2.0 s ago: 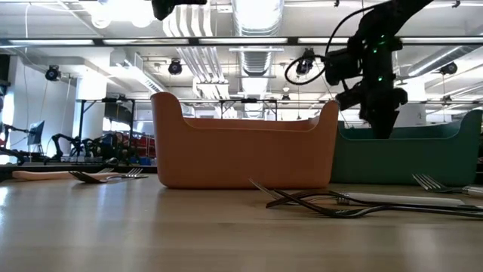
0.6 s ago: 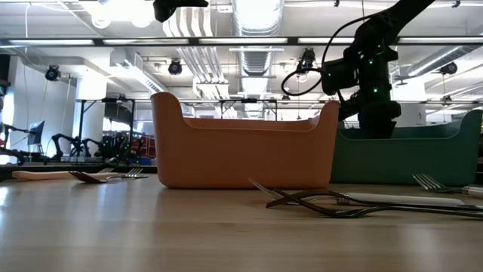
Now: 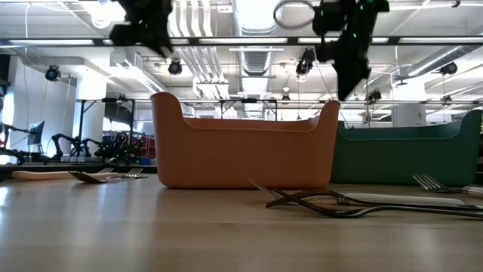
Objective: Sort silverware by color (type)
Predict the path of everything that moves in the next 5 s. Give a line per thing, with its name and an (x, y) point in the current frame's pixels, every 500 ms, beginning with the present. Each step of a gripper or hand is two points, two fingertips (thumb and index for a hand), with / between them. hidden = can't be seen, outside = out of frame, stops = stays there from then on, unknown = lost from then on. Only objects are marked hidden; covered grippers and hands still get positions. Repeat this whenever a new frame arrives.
all-metal fork: (107, 178) (107, 178) (107, 178) (107, 178) (104, 178) (106, 157) (123, 117) (175, 70) (217, 76) (243, 94) (248, 116)
robot's left gripper: (166, 58)/(171, 54) (128, 138)/(135, 135) (126, 164)/(133, 162) (121, 176)/(128, 175) (120, 181)/(121, 180) (123, 166)/(123, 166) (142, 115)/(142, 115) (195, 58)/(195, 58) (240, 67)/(240, 67) (256, 88)/(256, 88) (252, 114)/(252, 114)
robot's right gripper: (338, 96)/(340, 98) (317, 60)/(320, 63) (315, 65)/(318, 68) (315, 66)/(318, 68) (315, 66)/(318, 68) (315, 66)/(318, 68) (315, 65)/(318, 68) (317, 48)/(320, 51) (324, 11)/(326, 17) (322, 5)/(324, 11) (321, 7)/(323, 13)

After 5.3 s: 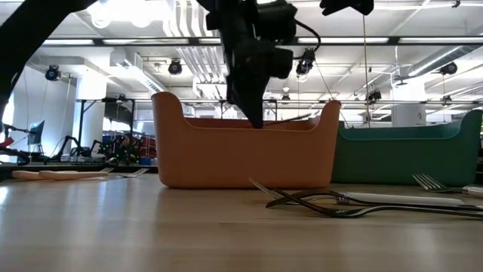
robot's left gripper: (258, 124)/(258, 124) (254, 140)/(254, 140) (252, 150)/(252, 150) (249, 149)/(249, 149) (265, 78)/(266, 77) (227, 50)/(227, 49) (165, 88)/(166, 88) (98, 136)/(100, 136) (100, 161)/(103, 162) (82, 173)/(90, 175) (81, 179)/(86, 180)
robot's right gripper: (321, 8)/(323, 14) (321, 8)/(323, 14) (321, 8)/(323, 14) (321, 10)/(323, 15) (320, 13)/(323, 19) (338, 24)/(342, 29) (339, 24)/(343, 30) (335, 34)/(340, 39) stops

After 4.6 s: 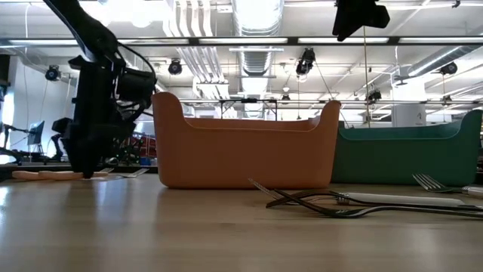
pink-handled fork: (89, 175) (89, 175) (129, 145) (169, 115) (201, 91) hidden hidden hidden hidden hidden hidden
robot's left gripper: (78, 175)/(86, 177) (82, 180)/(85, 180) (108, 149)/(109, 149) (156, 97)/(157, 97) (205, 93)/(205, 93) (225, 111)/(225, 111) (224, 137)/(225, 137) (227, 144)/(227, 144) (226, 145)/(227, 145) (226, 140)/(227, 139) (231, 77)/(233, 75)

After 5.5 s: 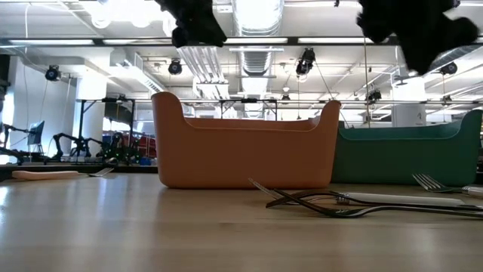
white-handled fork: (469, 190) (469, 190) (469, 190) (469, 190) (469, 190) (469, 190) (474, 127) (385, 43) (373, 98) (388, 134) hidden
robot's left gripper: (222, 44)/(224, 40) (217, 33)/(219, 28) (216, 35)/(218, 30) stops
robot's right gripper: (419, 70)/(428, 75) outside outside outside outside outside outside (361, 47)/(362, 48) (360, 106)/(360, 106) (383, 147)/(383, 147) (373, 160)/(373, 160)

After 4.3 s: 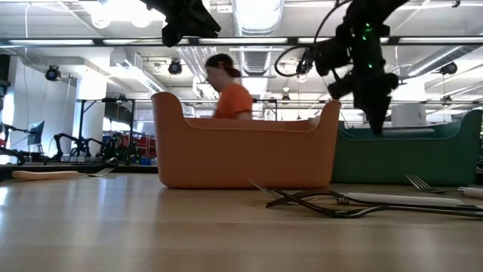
hand on the left: outside (108, 127)/(98, 130) (114, 144)/(106, 149) (128, 164)/(123, 170) (129, 165)/(124, 172) (110, 162)/(103, 172) (125, 165)/(118, 172) (143, 165)/(136, 172) (148, 163)/(142, 171) (153, 162)/(148, 170) outside
robot's left gripper: (217, 34)/(219, 29) (216, 37)/(218, 32) (216, 37)/(218, 32) (216, 37)/(218, 32) (216, 37)/(218, 32) (190, 69)/(194, 66) (124, 96)/(129, 94) (84, 70)/(91, 66) outside outside outside
robot's right gripper: (378, 134)/(378, 134) (377, 158)/(376, 158) (372, 160)/(372, 160) (371, 160)/(371, 160) (368, 148)/(371, 150) (335, 93)/(339, 98) (305, 51)/(309, 58) (305, 50)/(308, 56) (308, 46)/(311, 51) stops

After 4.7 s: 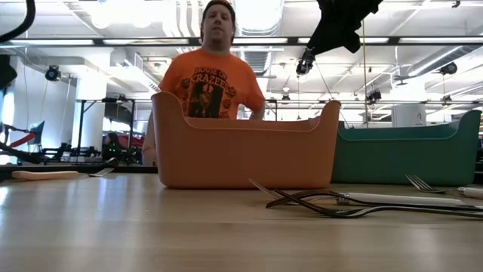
pink-handled fork: hidden hidden hidden hidden hidden (3, 112) (36, 72) (127, 60) (197, 90) hidden hidden
hand on the left: (155, 162)/(150, 169) outside outside outside outside outside outside (39, 95)/(50, 101) (40, 97)/(43, 103) outside outside
hand on the right: outside outside outside (149, 150)/(140, 156) (120, 146)/(109, 154) (95, 143)/(83, 151) (81, 141)/(71, 149) (65, 117)/(53, 128) (57, 101)/(43, 112) outside outside
robot's left gripper: outside outside outside outside outside outside outside (155, 60)/(156, 59) (213, 84)/(213, 84) (234, 111)/(234, 111) (236, 138)/(236, 138)

